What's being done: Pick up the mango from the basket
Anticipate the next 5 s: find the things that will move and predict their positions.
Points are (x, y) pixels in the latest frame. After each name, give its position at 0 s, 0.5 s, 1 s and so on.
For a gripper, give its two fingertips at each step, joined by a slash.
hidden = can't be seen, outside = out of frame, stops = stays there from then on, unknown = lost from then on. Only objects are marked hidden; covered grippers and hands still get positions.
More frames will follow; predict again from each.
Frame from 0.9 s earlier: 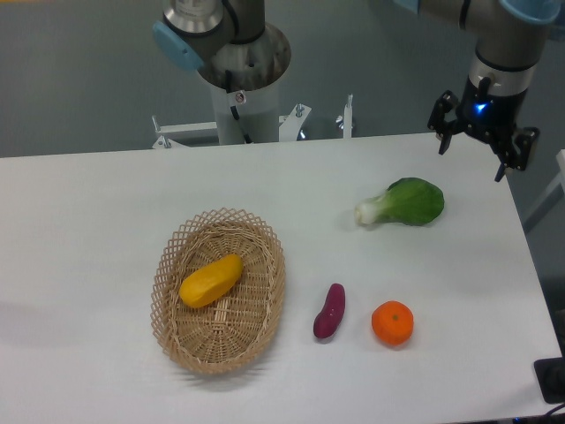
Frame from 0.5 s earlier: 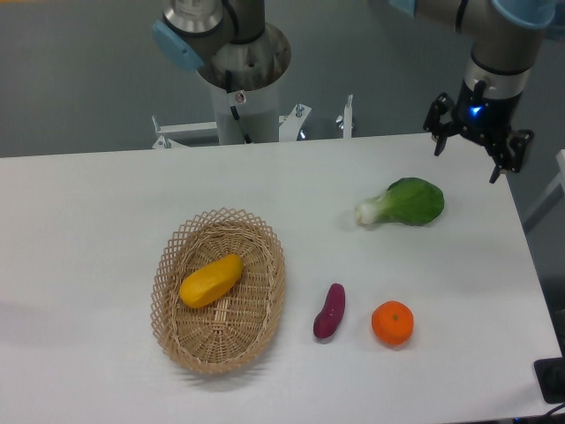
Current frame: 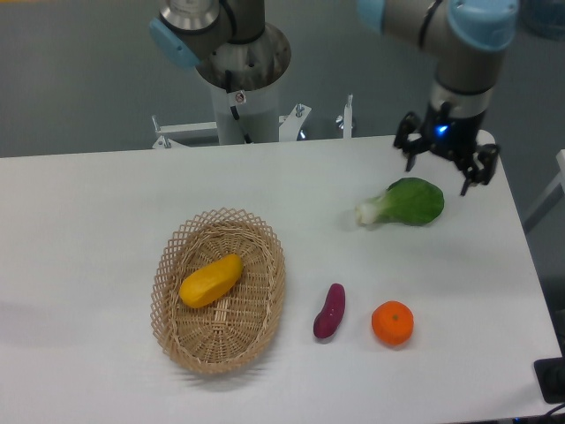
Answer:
yellow mango: (211, 281) (211, 281) (211, 281) (211, 281) (210, 281) (208, 281) (207, 281) (246, 286) (322, 276) (413, 243) (453, 222)
gripper: (461, 191)/(411, 169) (381, 226)/(331, 208) (298, 242)/(254, 223) (249, 266)/(209, 243) (234, 281)/(198, 256) (227, 286)/(193, 261) (219, 285)/(201, 272) (239, 288)/(218, 275) (340, 277)/(312, 266) (442, 240)/(414, 228) (481, 219)/(453, 206)

